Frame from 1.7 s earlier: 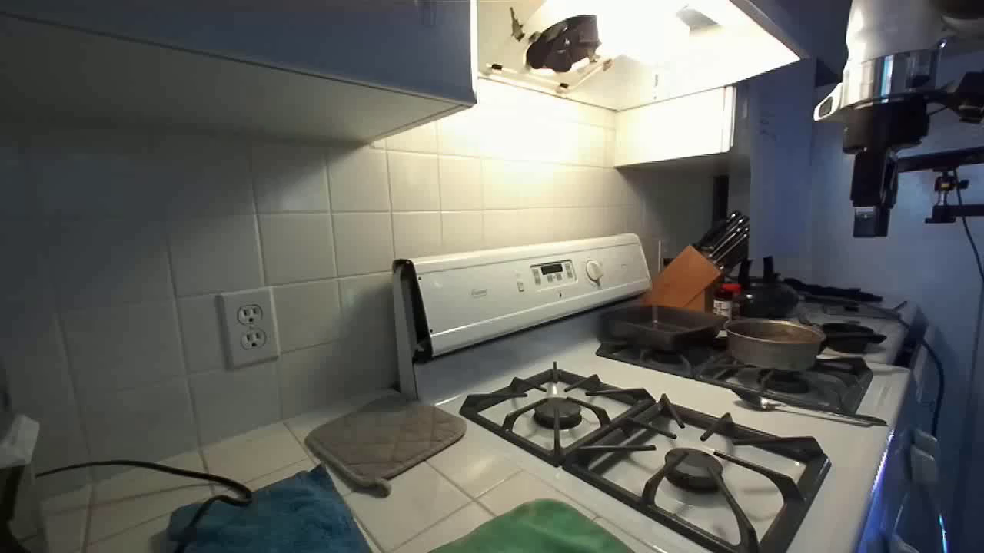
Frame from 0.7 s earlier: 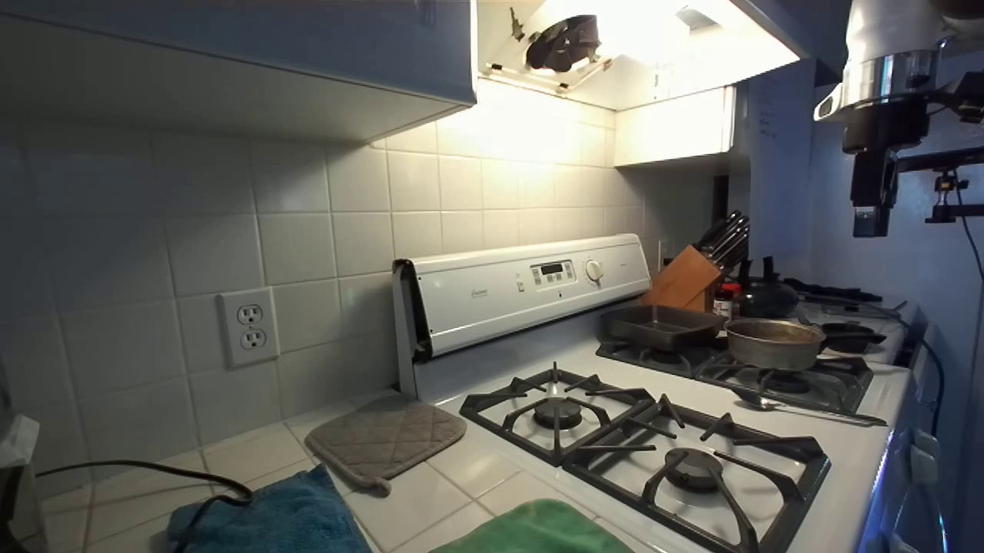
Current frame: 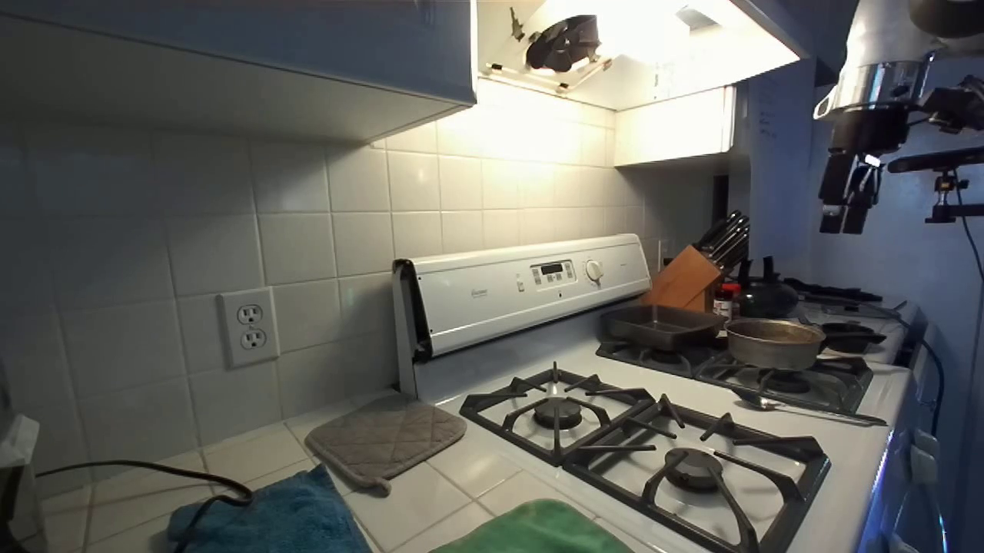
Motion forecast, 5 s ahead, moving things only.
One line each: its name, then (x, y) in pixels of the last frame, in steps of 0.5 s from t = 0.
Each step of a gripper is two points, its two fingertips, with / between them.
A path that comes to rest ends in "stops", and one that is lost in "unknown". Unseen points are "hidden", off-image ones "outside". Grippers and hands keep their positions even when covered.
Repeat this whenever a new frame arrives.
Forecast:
gripper: (851, 234)/(829, 234) (824, 239)/(797, 242) (830, 247)/(801, 254) (838, 250)/(807, 258) (843, 261)/(811, 269) (838, 260)/(806, 268) (840, 264)/(807, 273) (838, 272)/(804, 280) (828, 277)/(793, 283) (817, 283)/(783, 288) (810, 289)/(777, 295)

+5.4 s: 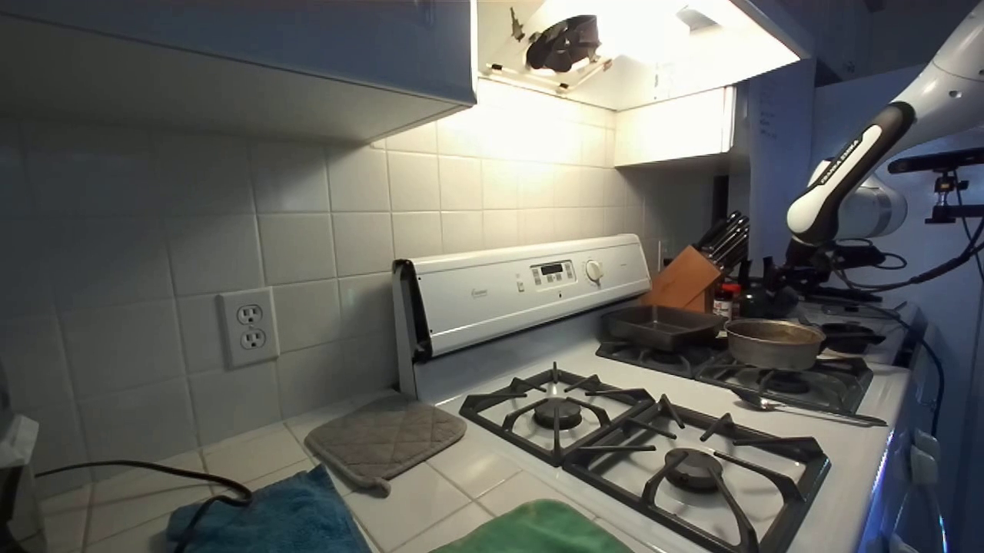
gripper: (804, 297)/(772, 302) (796, 305)/(764, 311) (790, 308)/(757, 313) (777, 312)/(756, 315) (779, 311)/(751, 315) (772, 314)/(754, 317) (778, 314)/(752, 317) (772, 318)/(758, 319) (773, 318)/(763, 319) (770, 305)/(760, 306) (772, 289)/(762, 290)

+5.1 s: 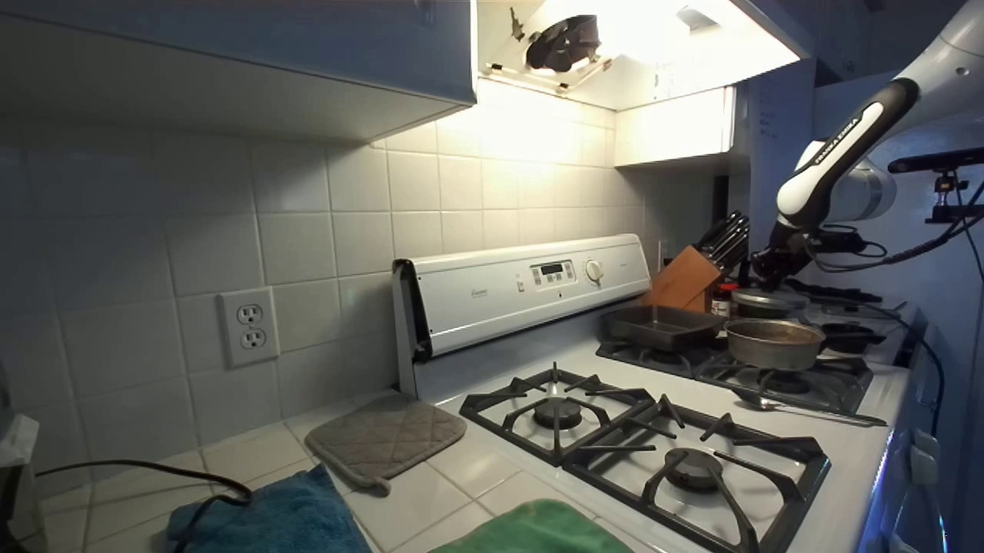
silver pot lid with black knob: (767, 298) (761, 290) (761, 298) (764, 306) (769, 314) (772, 319) stops
gripper: (772, 288)/(762, 288) (763, 280)/(754, 281) (758, 286)/(751, 288) (761, 297)/(755, 300) (765, 304)/(760, 307) (766, 306)/(761, 309) stops

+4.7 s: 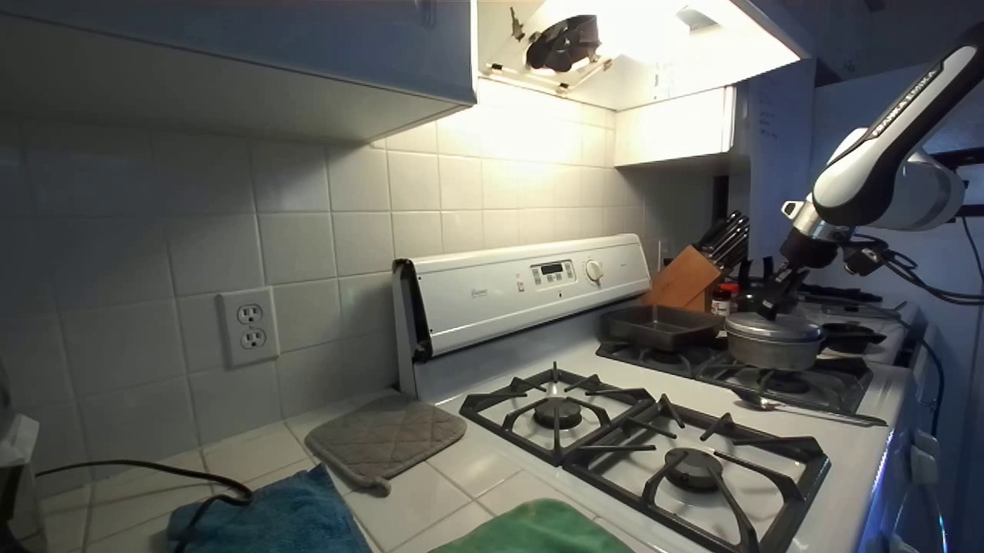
gripper: (767, 313)/(762, 316) (768, 315)/(763, 318) (769, 317)/(764, 320) (771, 316)/(763, 321) (779, 309)/(763, 319) (801, 304)/(795, 317) (822, 301)/(827, 315) (836, 311)/(849, 325) (842, 325)/(856, 340) (829, 335)/(840, 350) (819, 344)/(825, 356)

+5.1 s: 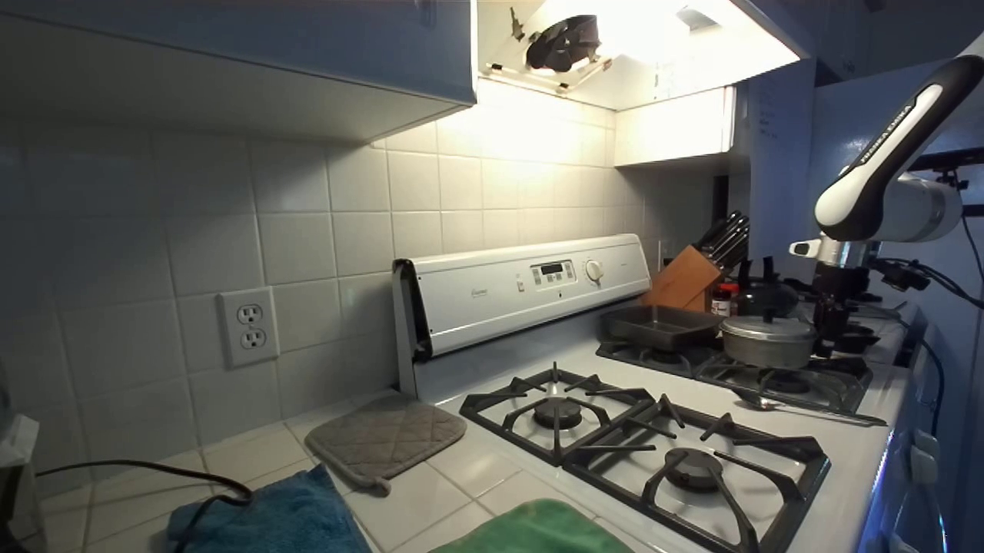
gripper: (818, 347)/(823, 357) (816, 354)/(818, 358) (815, 354)/(817, 357) (809, 346)/(811, 349) (808, 341)/(809, 345) (812, 348)/(814, 352) (815, 352)/(817, 357) (813, 341)/(814, 352) (806, 336)/(802, 347) stops

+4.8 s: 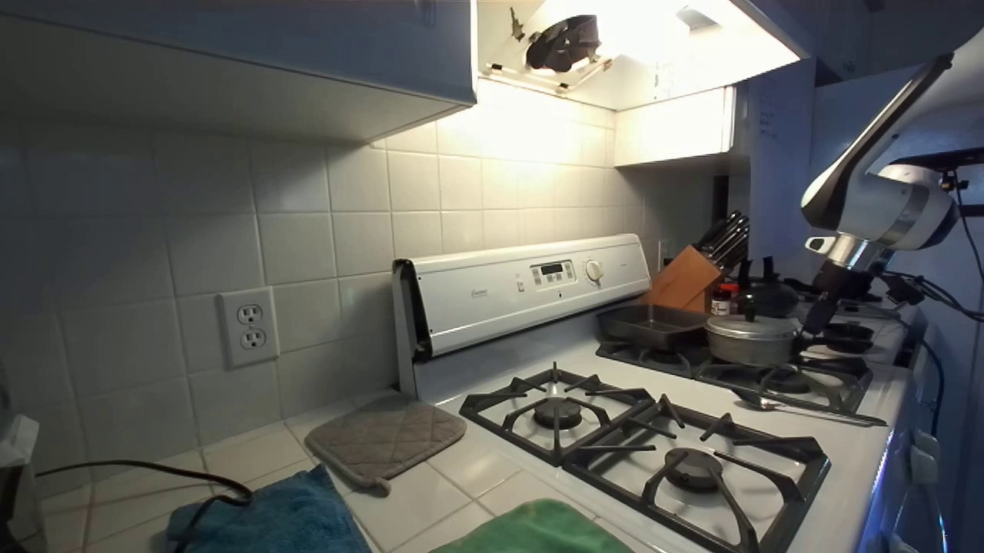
gripper: (804, 340)/(800, 349) (807, 340)/(804, 349) (806, 348)/(805, 353) (806, 349)/(805, 352) (808, 345)/(808, 348) (809, 341)/(809, 343) (811, 342)/(812, 345) (816, 340)/(817, 343) (814, 333)/(814, 335) (824, 332)/(831, 340) (823, 338)/(834, 348)

